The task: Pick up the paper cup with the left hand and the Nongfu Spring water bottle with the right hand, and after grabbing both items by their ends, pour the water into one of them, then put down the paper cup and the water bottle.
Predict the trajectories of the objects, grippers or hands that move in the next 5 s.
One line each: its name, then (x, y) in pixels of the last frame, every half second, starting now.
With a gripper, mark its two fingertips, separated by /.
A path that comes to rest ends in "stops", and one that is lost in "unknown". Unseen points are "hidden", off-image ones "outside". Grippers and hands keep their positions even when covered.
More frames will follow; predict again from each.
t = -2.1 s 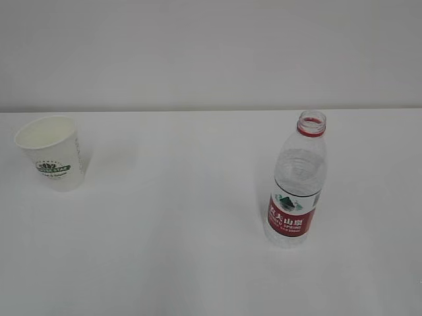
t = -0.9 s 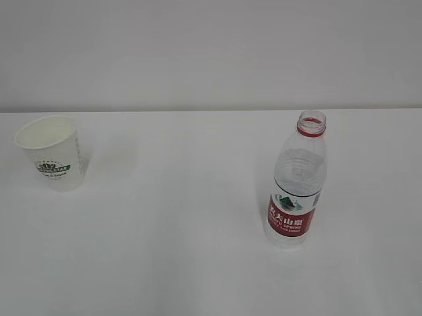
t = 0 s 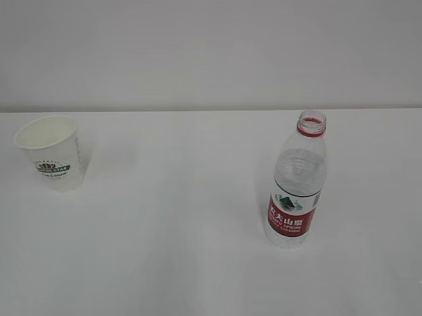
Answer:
robot's right gripper: outside outside outside outside outside outside outside outside outside outside (420, 141)/outside

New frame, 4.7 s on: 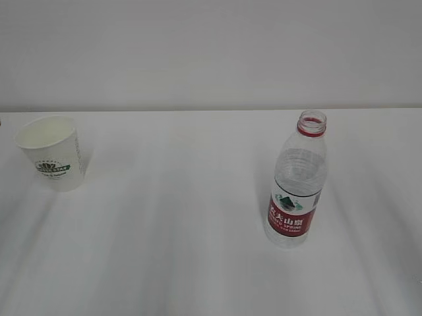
robot's left gripper: outside outside outside/(8, 128) outside/(17, 143) outside/(18, 172) (5, 174)/(31, 183) (26, 184)/(51, 194) (30, 185)/(54, 195) (24, 184)/(55, 196) (21, 188)/(55, 200) (21, 188)/(55, 200)
robot's right gripper: outside (412, 167)/outside (376, 198)/(416, 180) (339, 224)/(371, 205) (332, 235)/(362, 216) (329, 234)/(359, 214) (319, 243)/(347, 220) (308, 237)/(338, 213) (296, 221)/(324, 195) (292, 223)/(318, 197) (283, 224)/(307, 198)

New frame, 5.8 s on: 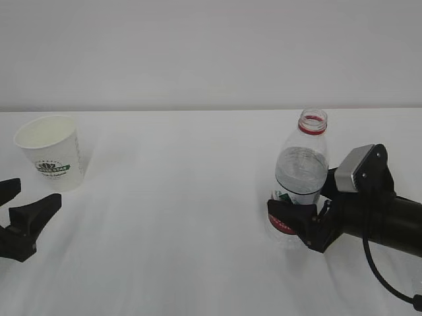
clear water bottle with red label: (298, 182) (298, 181) (298, 181) (308, 167) (321, 148) (342, 130) (364, 138) (388, 137) (396, 135) stops
robot's left gripper: (20, 188)/(55, 200) (20, 188)/(55, 200) (20, 188)/(55, 200) (20, 188)/(55, 200) (20, 188)/(55, 200) (21, 188)/(56, 200) (22, 188)/(55, 200) (22, 188)/(54, 200) (6, 186)/(39, 193) outside/(33, 181) (19, 177)/(57, 180)
robot's right gripper: (272, 206)/(294, 181) (274, 205)/(289, 186) (274, 204)/(288, 188) (281, 194)/(296, 180) (296, 170)/(314, 158) (314, 150)/(335, 141) (334, 158)/(358, 153) (356, 161)/(382, 158) (366, 153)/(393, 150) stops

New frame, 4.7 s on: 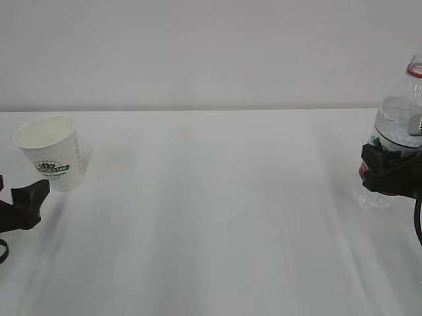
white paper cup: (53, 153) (53, 153) (53, 153) (53, 153) (53, 153) (53, 153) (53, 153) (56, 152) (61, 152) (78, 150) (102, 152)
robot's left gripper: (4, 183)/(43, 186) (20, 173)/(57, 176) (21, 173)/(57, 175) (24, 173)/(63, 177) (33, 172)/(72, 172) (42, 171)/(80, 170) (46, 163)/(83, 162) (50, 161)/(86, 161) (59, 161)/(87, 162) (82, 161)/(107, 165) (104, 161)/(126, 170)

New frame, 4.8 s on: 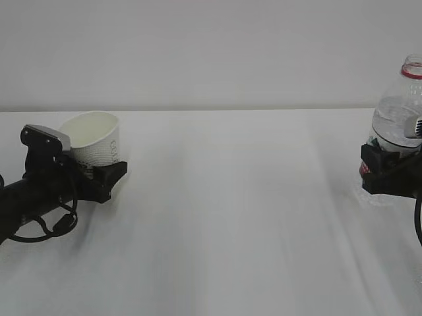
white paper cup: (92, 149) (123, 160) (155, 172) (185, 179) (215, 183) (245, 187) (259, 190) (261, 193) (266, 198) (273, 204) (274, 205)
clear water bottle with red label: (392, 134) (392, 134) (392, 134) (392, 135) (392, 136) (392, 137) (389, 139) (392, 139) (400, 134) (407, 127) (409, 131)
robot's left gripper: (99, 159)/(121, 167) (123, 165)/(143, 177) (165, 180)/(183, 197) (189, 189)/(207, 209) (225, 192)/(242, 216) (254, 197)/(272, 222) (258, 202)/(275, 228) (258, 203)/(275, 229) (271, 214)/(289, 243) stops
robot's right gripper: (365, 153)/(393, 148) (365, 153)/(393, 148) (365, 153)/(393, 148) (365, 153)/(393, 148) (365, 154)/(392, 149) (365, 155)/(392, 149) (364, 157)/(391, 152) (365, 157)/(392, 150) (373, 162)/(401, 154) (380, 150)/(409, 141) (383, 157)/(411, 147)

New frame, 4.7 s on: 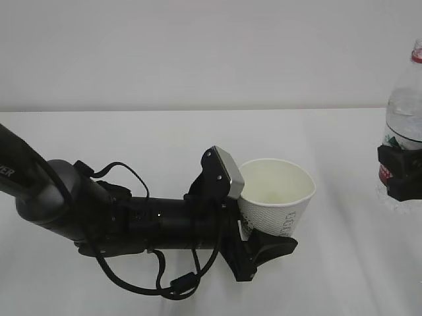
white paper cup: (273, 204) (274, 206) (275, 208) (277, 210) (283, 213) stops
clear water bottle with red label: (409, 130) (408, 132) (406, 135) (403, 138) (402, 139) (402, 140) (402, 141) (402, 135) (402, 134) (402, 139) (403, 143)
robot's left gripper: (272, 215)/(290, 244) (272, 216)/(290, 244) (274, 221)/(290, 251) (274, 221)/(291, 251) (285, 224)/(301, 256) (281, 227)/(296, 259) stops
robot's right gripper: (383, 154)/(412, 145) (383, 158)/(411, 146) (383, 160)/(411, 144) (384, 162)/(410, 142) (384, 162)/(410, 141) (385, 163)/(410, 142) (385, 163)/(410, 141) (385, 157)/(410, 135) (385, 155)/(410, 134) (386, 156)/(409, 132) (387, 153)/(407, 127)

